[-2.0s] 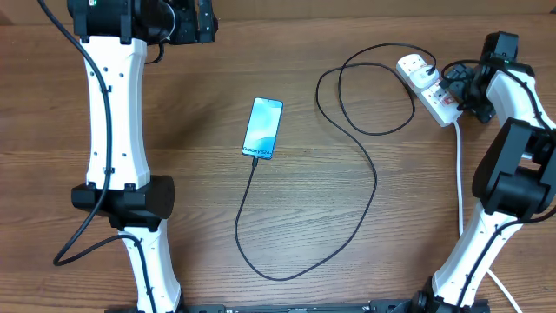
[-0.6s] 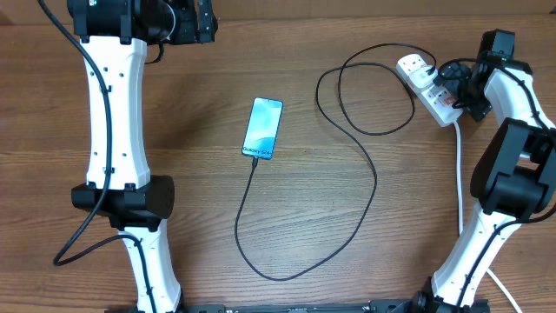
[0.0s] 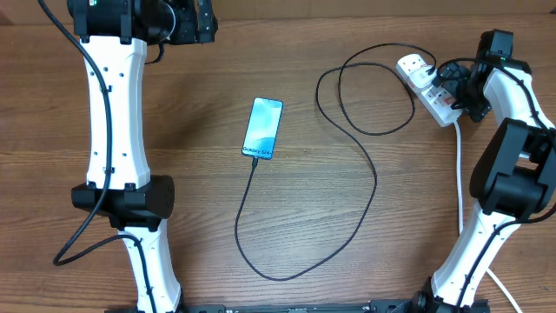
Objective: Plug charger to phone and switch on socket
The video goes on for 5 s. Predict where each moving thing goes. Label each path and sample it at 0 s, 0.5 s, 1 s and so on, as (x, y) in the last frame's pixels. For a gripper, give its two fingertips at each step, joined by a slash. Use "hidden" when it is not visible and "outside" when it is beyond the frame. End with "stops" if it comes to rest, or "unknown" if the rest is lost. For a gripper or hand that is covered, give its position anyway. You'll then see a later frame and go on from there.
robot's right gripper: (438, 84)/(466, 108) (434, 93)/(464, 117) (483, 83)/(526, 121) (439, 149)/(486, 182) (422, 199)/(463, 235) (430, 197)/(473, 234) (418, 171)/(464, 194) (400, 168)/(442, 176) (383, 175)/(424, 170) (381, 179)/(421, 169) (381, 179)/(423, 171)

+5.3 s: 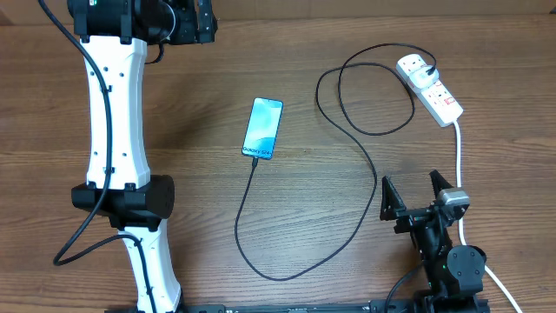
robot's left gripper: (164, 32)/(211, 26) (167, 32)/(214, 27) (167, 32)/(214, 27) (167, 32)/(214, 27) (167, 32)/(214, 27) (159, 44)/(208, 39) (122, 109)/(178, 104) (132, 152)/(183, 147) (122, 195)/(174, 187) (132, 188)/(183, 186) (138, 189)/(188, 188)

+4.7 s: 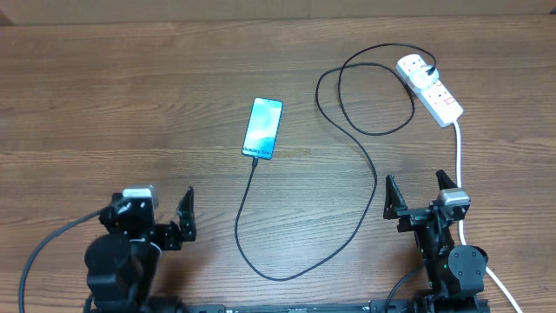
robot's left gripper: (135, 192)/(185, 190) (138, 182)/(188, 182) (129, 183)/(177, 176) (136, 187)/(182, 181) stops

